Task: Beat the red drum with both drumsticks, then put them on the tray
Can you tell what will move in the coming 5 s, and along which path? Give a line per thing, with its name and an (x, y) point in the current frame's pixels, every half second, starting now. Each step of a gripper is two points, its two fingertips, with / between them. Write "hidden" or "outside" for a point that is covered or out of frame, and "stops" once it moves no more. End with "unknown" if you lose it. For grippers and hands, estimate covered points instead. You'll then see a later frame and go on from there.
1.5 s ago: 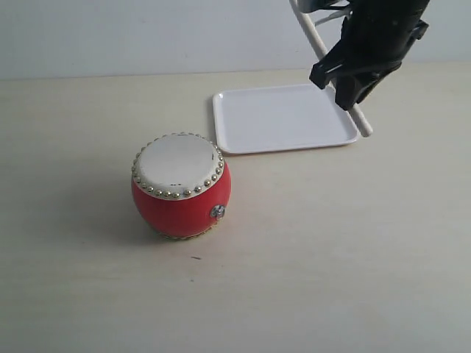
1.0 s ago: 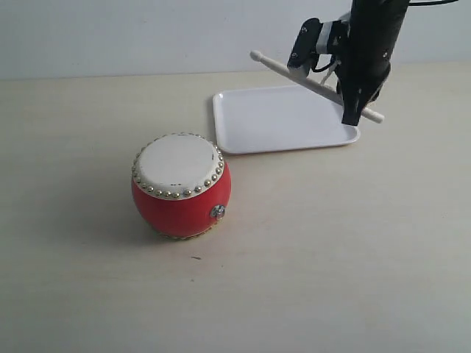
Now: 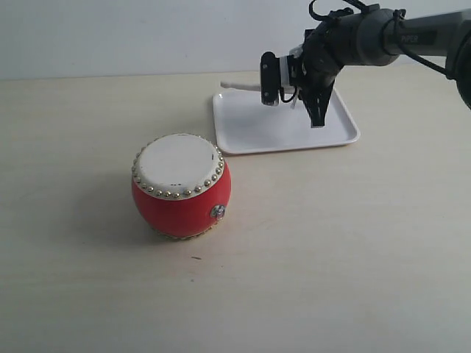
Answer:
white drumstick: (277, 90) (277, 96) (277, 102) (276, 103) (274, 101) (274, 101) hidden hidden hidden hidden hidden
white drumstick: hidden hidden hidden hidden hidden (22, 167) (62, 138) (102, 110) (105, 109) (110, 107) (110, 107)
robot's left gripper: outside outside outside outside outside (90, 204)/(101, 206) (148, 170)/(154, 164) (151, 153)/(156, 147) stops
robot's right gripper: (309, 97)/(309, 87) (311, 96)/(312, 87) (310, 98)/(311, 84) (315, 94)/(321, 76) (326, 116)/(343, 104) (219, 126)/(235, 130) (144, 203)/(164, 201) (119, 211)/(142, 207) (93, 216)/(119, 212) (105, 212)/(113, 210) (105, 212)/(113, 210)

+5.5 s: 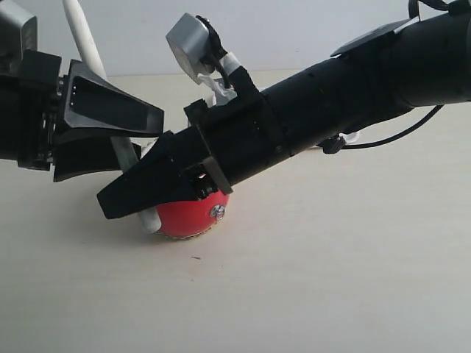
white drumstick: (106, 103) (178, 94) (259, 63) (285, 75) (283, 106) (280, 117) (278, 116) (275, 107) stops
robot's left gripper: (143, 158)/(166, 127) (47, 156)/(70, 131) (19, 156)/(19, 156) outside outside outside outside outside outside outside outside
robot's right gripper: (101, 209)/(108, 208) (176, 177)/(184, 177) (314, 88)/(319, 79) (360, 101)/(358, 91) (343, 110)/(341, 101) (326, 119)/(325, 111) (325, 126)/(324, 118) (329, 123)/(328, 100) (378, 93)/(390, 82) (375, 113)/(376, 112) (380, 115)/(380, 115)

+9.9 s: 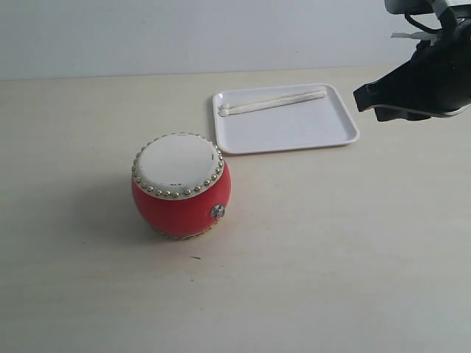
robot's right gripper: (380, 114)/(380, 114) (438, 107)/(438, 107) outside outside outside outside outside stops

